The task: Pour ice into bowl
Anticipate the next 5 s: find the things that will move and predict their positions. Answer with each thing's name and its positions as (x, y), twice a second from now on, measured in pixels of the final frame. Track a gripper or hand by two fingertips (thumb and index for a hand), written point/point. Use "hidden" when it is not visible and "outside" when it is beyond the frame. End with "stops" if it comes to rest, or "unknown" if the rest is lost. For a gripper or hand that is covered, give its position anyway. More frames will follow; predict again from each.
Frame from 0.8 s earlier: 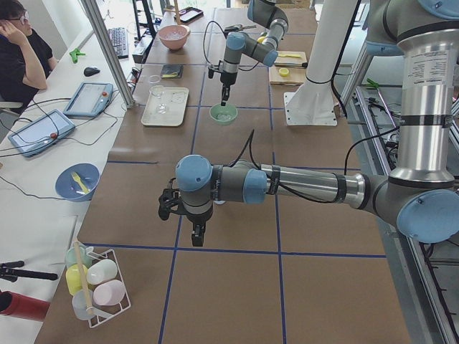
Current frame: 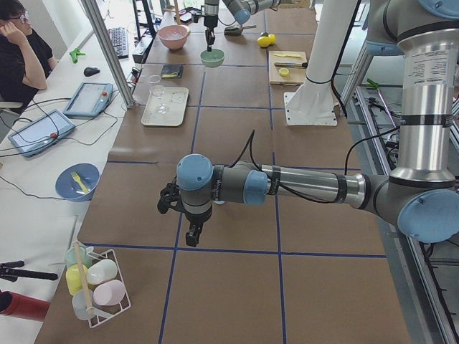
green bowl: (212, 58) (221, 48) (227, 42) (229, 45) stops
person's hand: (1, 30)/(5, 21) (3, 30)/(8, 23) (5, 30)/(11, 24) (7, 30)/(13, 24) (9, 31)/(14, 25) (9, 31)/(14, 26) (9, 29)/(14, 22) (9, 26)/(14, 19) (8, 25)/(13, 18) (5, 26)/(10, 19) (3, 27)/(8, 20)
robot's left gripper: (196, 241)/(205, 217) (195, 242)/(206, 218) (194, 240)/(205, 216) (194, 240)/(205, 216) (194, 240)/(205, 216) (194, 241)/(206, 217) (198, 245)/(209, 220) (206, 250)/(216, 225) stops
robot's right gripper: (209, 50)/(209, 50) (216, 36)/(216, 36) (226, 36)/(226, 36) (227, 40)/(227, 40) (225, 41)/(224, 39) (219, 27)/(217, 22) (221, 6)/(220, 0) (230, 3)/outside stops

